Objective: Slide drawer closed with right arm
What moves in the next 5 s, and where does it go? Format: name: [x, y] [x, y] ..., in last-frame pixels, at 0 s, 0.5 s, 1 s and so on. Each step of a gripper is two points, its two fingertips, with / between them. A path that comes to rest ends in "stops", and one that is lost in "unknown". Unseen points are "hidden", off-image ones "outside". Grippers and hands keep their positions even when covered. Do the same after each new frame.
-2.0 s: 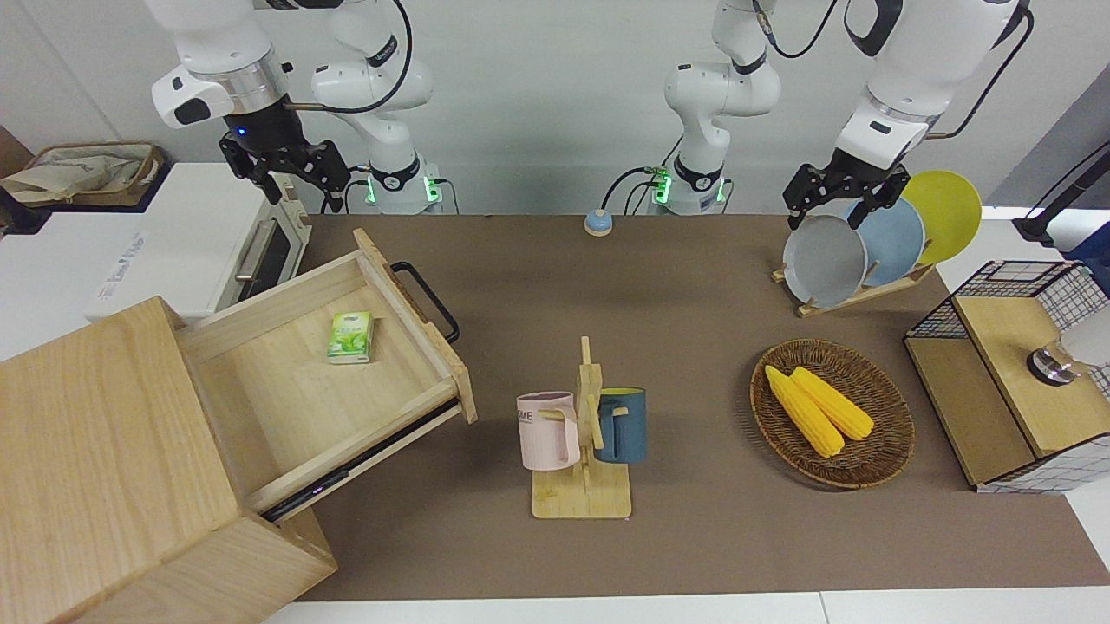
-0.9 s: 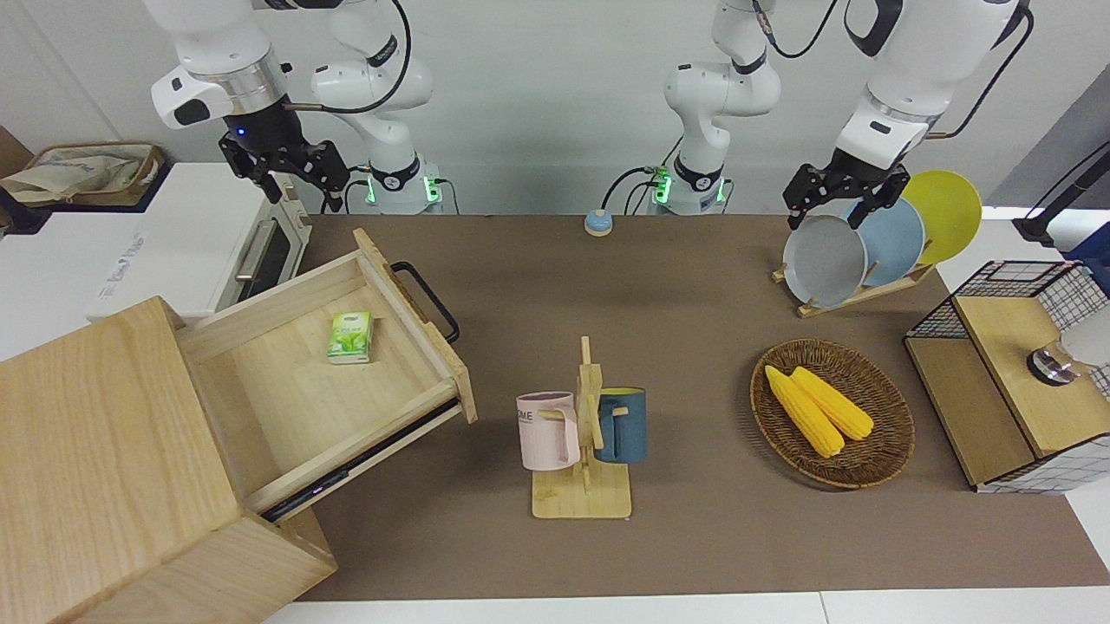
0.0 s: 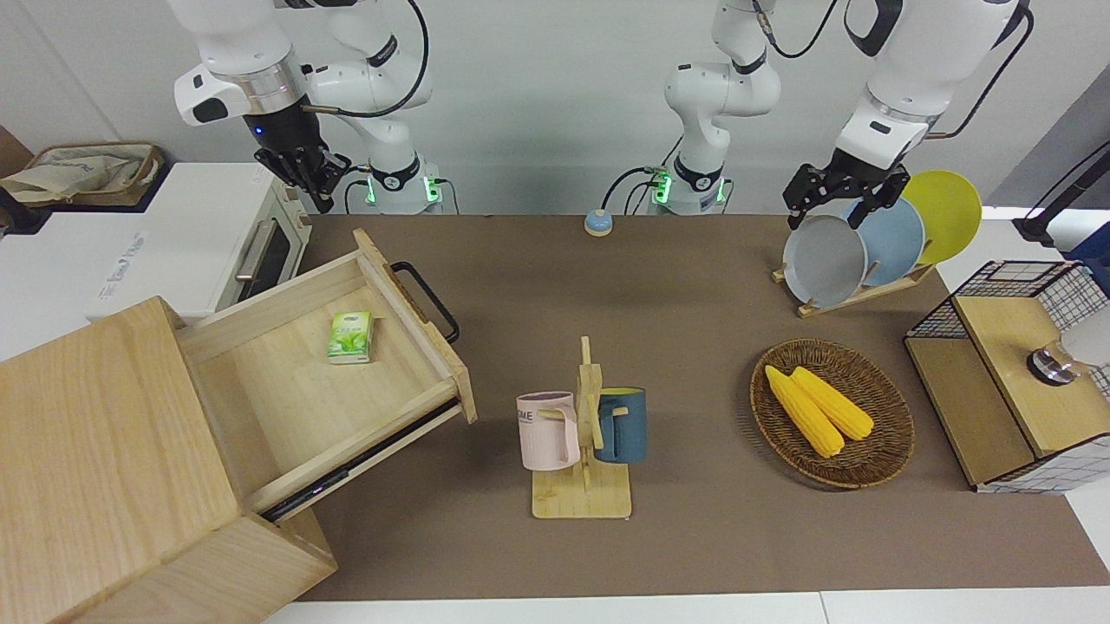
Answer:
wooden drawer with black handle: [317, 374] [317, 374] [317, 374] [317, 374] [317, 374] [317, 374] [317, 374] [317, 374] [311, 378] [291, 389] [255, 407]
small green box: [350, 336] [350, 336] [350, 336] [350, 336] [350, 336] [350, 336] [350, 336] [350, 336] [344, 340] [324, 351] [288, 367]
robot's right gripper: [328, 208]/[330, 208] [358, 201]/[358, 201] [395, 190]/[395, 191] [454, 208]/[455, 208] [478, 246]/[478, 247] [485, 284]/[485, 285] [476, 305]/[476, 306] [464, 325]/[464, 326] [450, 331]/[451, 331] [430, 342]/[430, 343] [394, 351]/[395, 352]

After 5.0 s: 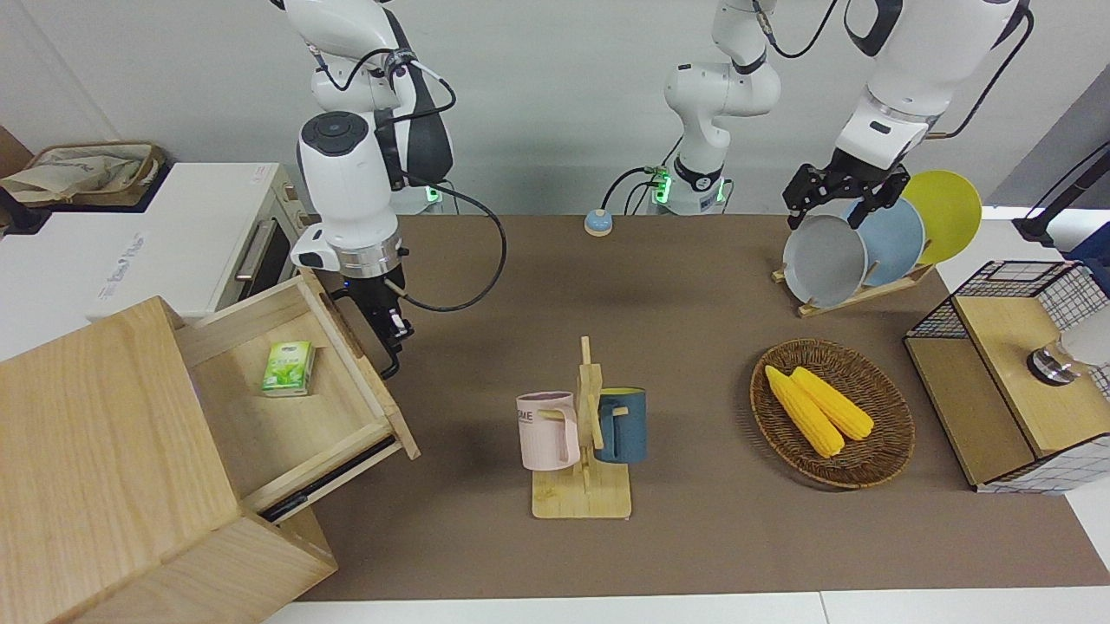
wooden drawer with black handle: [255, 407] [213, 431] [169, 456] [135, 475] [127, 480] stops
small green box: [288, 367] [246, 390] hidden hidden hidden hidden hidden hidden hidden hidden hidden
robot's right gripper: [394, 351]/[395, 352] [351, 362]/[351, 362] [308, 379]/[308, 379] [264, 387]/[264, 387] [263, 387]/[263, 387] [262, 387]/[262, 388] [261, 372]/[261, 373] [292, 328]/[312, 339] [278, 290]/[328, 304] [283, 242]/[338, 250] [285, 216]/[341, 217]

